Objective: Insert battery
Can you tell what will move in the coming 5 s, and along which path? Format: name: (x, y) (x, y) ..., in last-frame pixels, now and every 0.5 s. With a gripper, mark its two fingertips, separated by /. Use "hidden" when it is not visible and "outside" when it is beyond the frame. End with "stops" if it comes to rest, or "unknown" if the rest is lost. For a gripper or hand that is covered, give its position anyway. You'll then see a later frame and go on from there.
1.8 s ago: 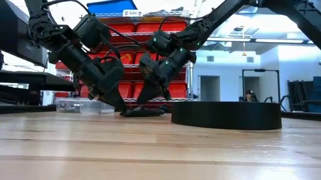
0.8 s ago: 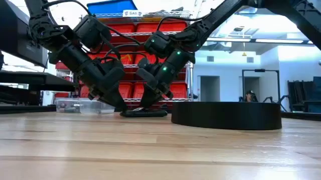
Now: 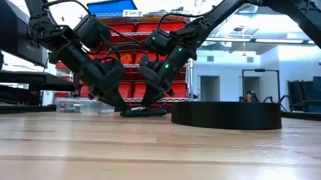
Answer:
left gripper: (125, 111)/(127, 109) (125, 111)/(127, 109) (125, 111)/(127, 109) (125, 111)/(127, 109) (125, 111)/(127, 109) (131, 111)/(132, 109) (136, 110)/(138, 109) (139, 106)/(141, 105) (134, 89)/(136, 87) (120, 33)/(124, 31) (90, 28)/(102, 23)
right gripper: (142, 106)/(145, 107) (144, 104)/(147, 105) (144, 106)/(147, 106) (143, 107)/(146, 108) (143, 109)/(146, 109) (143, 109)/(146, 110) (143, 109)/(146, 110) (143, 106)/(146, 107) (141, 90)/(143, 91) (160, 14)/(163, 15) outside

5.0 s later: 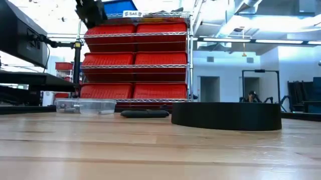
left gripper: (90, 28)/(102, 23) outside outside outside outside outside (31, 143)/(10, 150) outside outside outside outside

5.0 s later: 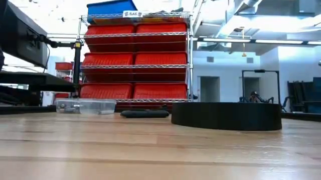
black battery cover: hidden hidden hidden hidden hidden hidden hidden hidden (143, 5) (120, 13) (113, 34)
left gripper: outside outside outside outside outside outside outside outside outside (115, 9)/(122, 6) (110, 30)/(115, 26)

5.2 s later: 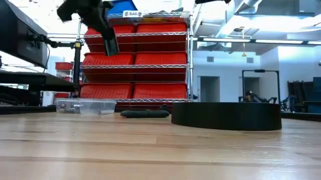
black battery cover: (110, 42) (120, 69) (136, 91) (137, 94) (139, 98) (138, 102) (134, 106) stops
left gripper: (107, 39)/(112, 34) (116, 65)/(122, 61) (131, 85)/(138, 82) (133, 88)/(140, 85) (135, 90)/(141, 88) (133, 97)/(140, 94) (127, 106)/(133, 99) stops
right gripper: (195, 0)/(196, 3) (193, 2)/(195, 6) (193, 2)/(195, 6) (193, 3)/(196, 7) (193, 3)/(196, 8) (194, 4)/(197, 9) (195, 5)/(198, 10) stops

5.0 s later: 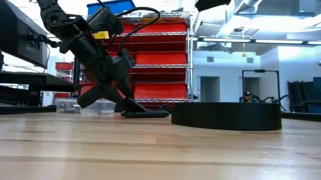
black battery cover: (135, 105) (135, 106) (135, 107) (135, 108) (135, 109) stops
left gripper: (127, 105)/(134, 100) (127, 106)/(136, 102) (126, 107)/(135, 102) (125, 108)/(134, 103) (123, 109)/(132, 103) (113, 116)/(122, 109) (111, 109)/(116, 106) (112, 107)/(114, 105) (115, 112)/(117, 109) (118, 117)/(120, 114) (120, 118)/(123, 114)
right gripper: (195, 6)/(199, 11) (195, 6)/(199, 11) (195, 6)/(199, 11) (196, 7)/(199, 12) (196, 7)/(200, 12) (198, 9)/(201, 14) (195, 26)/(200, 32) (188, 53)/(193, 59) (180, 80)/(184, 84) (172, 108)/(175, 110) (170, 113)/(173, 116)

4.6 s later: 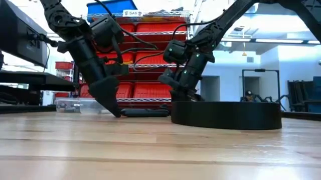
black remote control: (145, 113) (146, 113) (146, 114) (144, 114) (142, 114) (141, 114) (141, 114) (142, 114) (142, 106) (148, 70) (159, 24)
black battery cover: (133, 111) (135, 111) (136, 111) (134, 111) (132, 111) (131, 111) (131, 111) (132, 111) (132, 104) (133, 92) hidden
left gripper: (118, 118)/(120, 114) (120, 118)/(123, 114) (122, 118)/(126, 114) (129, 97)/(133, 93) (135, 77)/(140, 72) (137, 73)/(143, 69) (134, 95)/(138, 93) (136, 116)/(132, 114) (137, 108)/(132, 106) (138, 77)/(136, 67) (139, 40)/(141, 17)
right gripper: (171, 113)/(173, 116) (170, 113)/(173, 116) (170, 114)/(172, 116) (199, 84)/(203, 88) (228, 53)/(235, 61) (249, 38)/(257, 48) (260, 42)/(265, 57) (268, 40)/(272, 56) (265, 39)/(268, 55) (243, 24)/(242, 37) (206, 5)/(202, 13)

